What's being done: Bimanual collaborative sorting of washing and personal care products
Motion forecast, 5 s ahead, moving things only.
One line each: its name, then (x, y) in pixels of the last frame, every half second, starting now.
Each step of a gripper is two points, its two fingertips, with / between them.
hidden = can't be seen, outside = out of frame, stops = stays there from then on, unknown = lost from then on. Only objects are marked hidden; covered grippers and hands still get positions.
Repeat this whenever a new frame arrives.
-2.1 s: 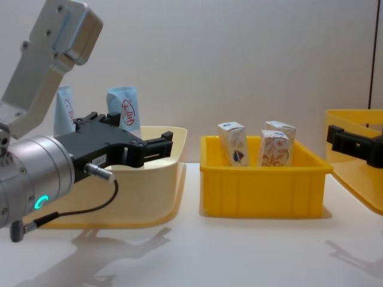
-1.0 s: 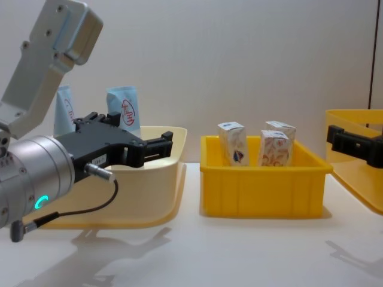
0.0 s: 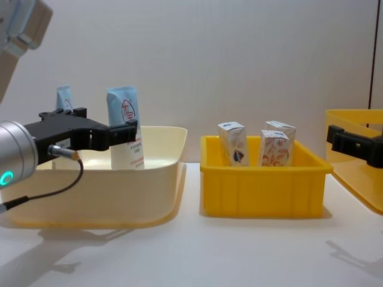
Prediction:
blue and white facial cleanser tube: (126, 138) (126, 138) (126, 138) (126, 138) (127, 135) (136, 113) (145, 92) (159, 76) (183, 69) (206, 63) (214, 62)
left gripper: (133, 128)/(81, 115) (131, 127)/(82, 119) (138, 126)/(91, 122) (146, 127)/(104, 123) (145, 123)/(120, 121) (148, 99)/(129, 98) (152, 75)/(138, 75) (162, 56)/(151, 57) (185, 47)/(175, 48) (208, 38)/(198, 38) (216, 36)/(207, 36)
right gripper: (332, 135)/(382, 130) (332, 135)/(382, 130) (332, 135)/(382, 130) (332, 135)/(382, 130) (332, 135)/(382, 130) (332, 135)/(382, 130) (332, 135)/(382, 130) (332, 135)/(382, 130) (332, 135)/(382, 130) (332, 135)/(382, 130) (306, 124)/(356, 118)

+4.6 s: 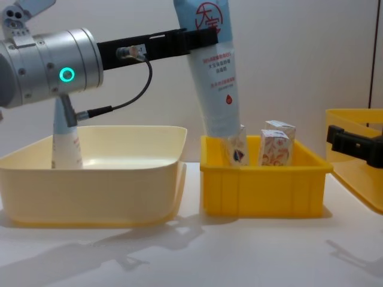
blue and white facial cleanser tube: (212, 62) (215, 62) (217, 63) (217, 63) (217, 63) (217, 63) (217, 63) (217, 63) (258, 52) (329, 35) hidden
left gripper: (214, 36)/(205, 36) (217, 37)/(207, 37) (219, 37)/(210, 37) (220, 37)/(210, 37) (220, 37)/(210, 37) (220, 37)/(210, 37) (221, 37)/(208, 37) (226, 36)/(202, 38) (233, 34)/(192, 38) (236, 34)/(187, 38) (236, 34)/(187, 38)
right gripper: (332, 135)/(382, 130) (297, 121)/(346, 114) (261, 106)/(309, 97) (222, 89)/(270, 80) (206, 91)/(253, 80) (201, 93)/(245, 83) (202, 92)/(239, 84) (205, 91)/(235, 85) (246, 79)/(276, 75) (317, 59)/(347, 56) outside

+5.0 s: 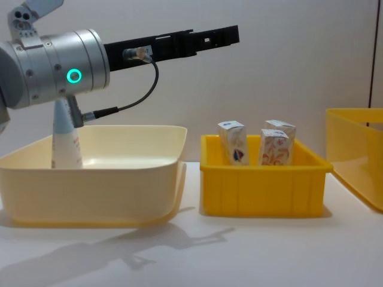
left gripper: (236, 34)/(187, 38) (236, 34)/(187, 38) (236, 34)/(187, 38) (236, 34)/(187, 38) (236, 34)/(187, 38) (236, 34)/(187, 38) (229, 54)/(182, 54) (215, 82)/(168, 77) (192, 117)/(143, 103) (177, 134)/(125, 115) (168, 141)/(115, 120)
right gripper: outside outside outside outside outside outside outside outside (357, 102)/(382, 102) (336, 128)/(382, 125) (332, 135)/(382, 130)

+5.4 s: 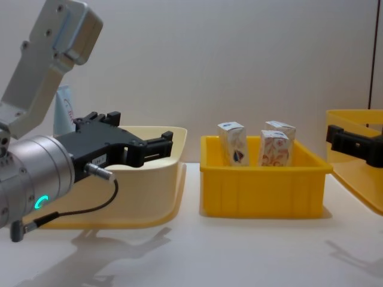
white soap box with pink pattern: (274, 161) (274, 161) (274, 161) (274, 161) (274, 161) (274, 161) (270, 161) (264, 161) (266, 139) (306, 94) (355, 42)
right gripper: (332, 135)/(382, 130) (318, 130)/(373, 125) (291, 124)/(345, 121) (266, 129)/(317, 126) (251, 139)/(302, 137) (242, 146)/(293, 143) (242, 145)/(285, 143) (248, 145)/(277, 143) (253, 123)/(282, 122) (295, 76)/(323, 74) (346, 22)/(375, 21)

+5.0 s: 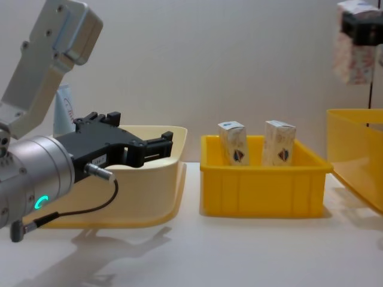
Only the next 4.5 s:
white soap box with pink pattern: (355, 42) (382, 53) hidden hidden hidden hidden hidden hidden hidden hidden
right gripper: (346, 22)/(375, 21) (382, 31)/(382, 31) outside outside outside outside outside outside (354, 104)/(382, 102) (332, 133)/(382, 129)

